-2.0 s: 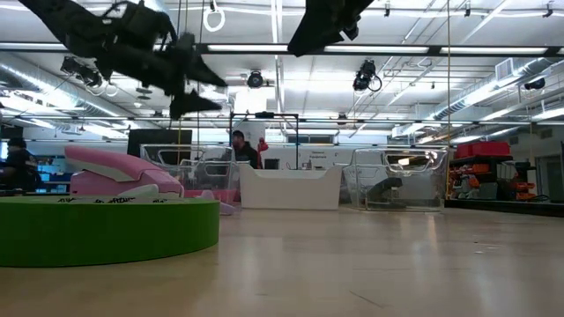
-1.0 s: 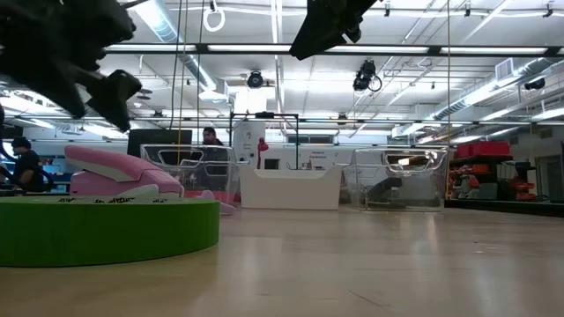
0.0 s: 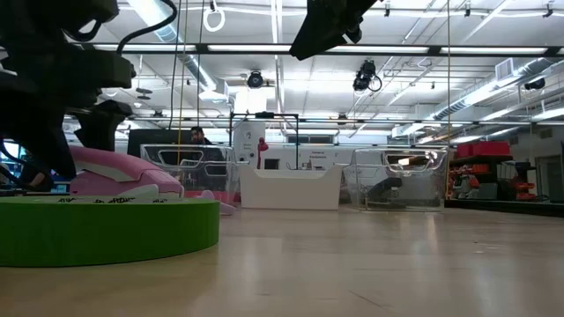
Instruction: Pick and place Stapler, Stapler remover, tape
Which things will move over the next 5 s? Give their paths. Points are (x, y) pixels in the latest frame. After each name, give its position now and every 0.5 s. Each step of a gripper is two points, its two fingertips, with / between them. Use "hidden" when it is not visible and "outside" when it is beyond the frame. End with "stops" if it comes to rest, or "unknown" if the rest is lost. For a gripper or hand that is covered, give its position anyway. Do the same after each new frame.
pink stapler: (124, 179) (134, 180) (165, 129) (214, 54) (218, 67) (221, 67) (229, 66) (250, 75) (272, 84) (317, 96) (360, 106)
robot's left gripper: (113, 170)/(74, 176) (104, 173)/(87, 175) (112, 145)/(96, 144) (180, 55)/(173, 50) (184, 68)/(177, 66) (187, 64)/(181, 61) (189, 62)/(183, 59) (194, 62)/(187, 58) (196, 61)/(191, 61) stops
robot's right gripper: (291, 54)/(298, 58) (291, 54)/(298, 58) (291, 54)/(297, 58) (253, 19)/(255, 29) (247, 21)/(251, 34) (232, 47)/(240, 55) (234, 51)/(239, 56) (235, 53)/(241, 57) (258, 60)/(262, 63) (321, 86)/(326, 85) (360, 95)/(368, 93)

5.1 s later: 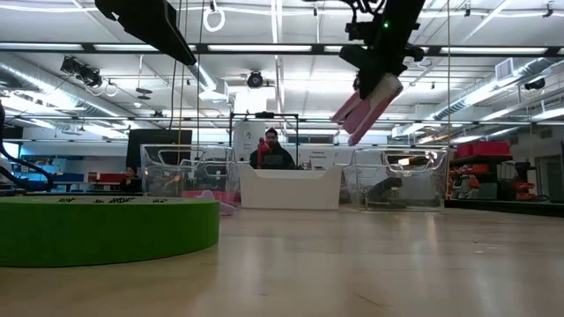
pink stapler: (368, 107) (365, 138) (367, 155) (369, 167) (374, 180) (377, 189) stops
robot's left gripper: (195, 62)/(190, 61) (195, 62)/(191, 61) (195, 62)/(191, 61) (194, 62)/(191, 61) (194, 62)/(191, 61) (194, 62)/(191, 61) (194, 62)/(190, 59) (201, 98)/(193, 98) (210, 168)/(204, 179) (210, 191)/(207, 199) (205, 212)/(203, 216)
robot's right gripper: (362, 98)/(372, 96) (360, 127)/(370, 126) (360, 144)/(371, 144) (363, 156)/(375, 157) (357, 159)/(380, 161) (330, 135)/(345, 141) (301, 81)/(306, 93) (294, 56)/(297, 71) stops

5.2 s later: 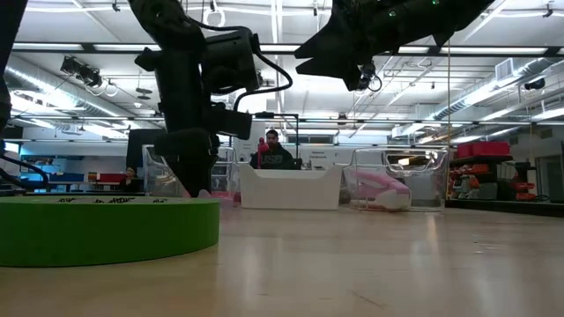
lilac staple remover: (211, 202) (227, 163) (256, 90) (263, 88) (276, 111) (278, 115) (281, 129) hidden hidden hidden hidden
robot's left gripper: (208, 207)/(207, 208) (228, 172)/(228, 172) (253, 98)/(254, 97) (264, 96)/(266, 95) (274, 118)/(277, 117) (273, 117)/(277, 116) (271, 117)/(279, 115) (267, 121)/(273, 117) (183, 91)/(178, 75) (76, 88)/(67, 69) outside

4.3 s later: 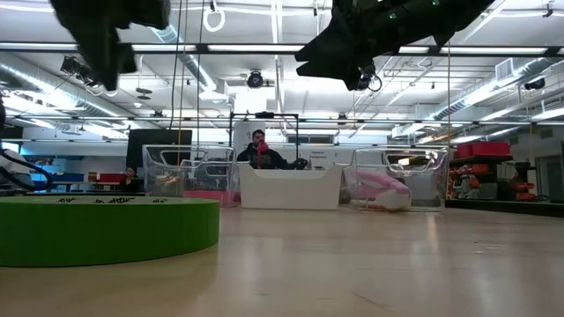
black staple remover: hidden hidden hidden hidden hidden (7, 187) (103, 152) (222, 109) (270, 112) (282, 141) (286, 143)
robot's left gripper: (113, 89)/(103, 69) (30, 77)/(31, 58) outside outside outside outside (128, 125)/(132, 126) (225, 107)/(227, 107) (269, 111)/(272, 110) (280, 138)/(283, 137) (279, 139)/(284, 137)
robot's right gripper: (296, 58)/(297, 72) (295, 58)/(297, 71) (304, 76)/(305, 88) (306, 81)/(308, 92) stops

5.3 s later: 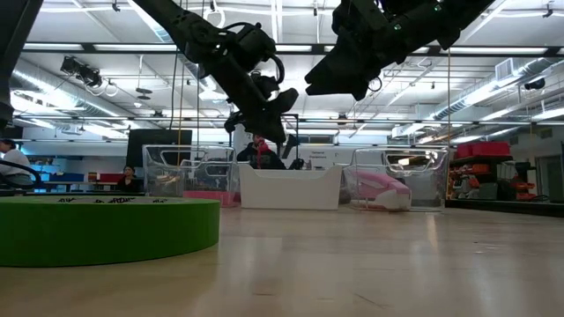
robot's left gripper: (278, 139)/(284, 137) (276, 140)/(289, 136) (271, 139)/(280, 128) (161, 119)/(161, 106) outside outside outside outside outside outside outside

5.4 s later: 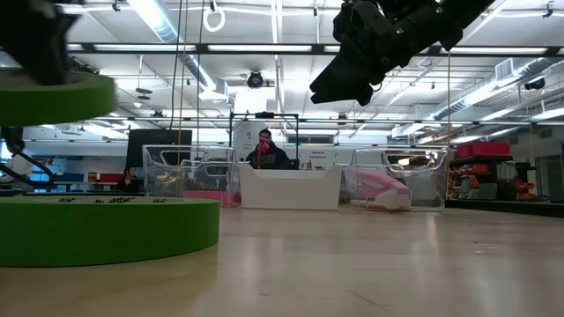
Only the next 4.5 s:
green tape roll: (30, 98) (117, 88) (189, 76) (204, 104) (203, 140) (202, 157) (206, 165) (207, 170) (204, 176) (201, 184)
robot's left gripper: (65, 90)/(60, 95) (154, 87)/(153, 91) (184, 75)/(187, 77) (198, 99)/(202, 100) (192, 138)/(196, 140) (188, 156)/(193, 156) (191, 154)/(200, 154) (192, 155)/(200, 155) (191, 158)/(199, 157) (180, 159)/(195, 159)

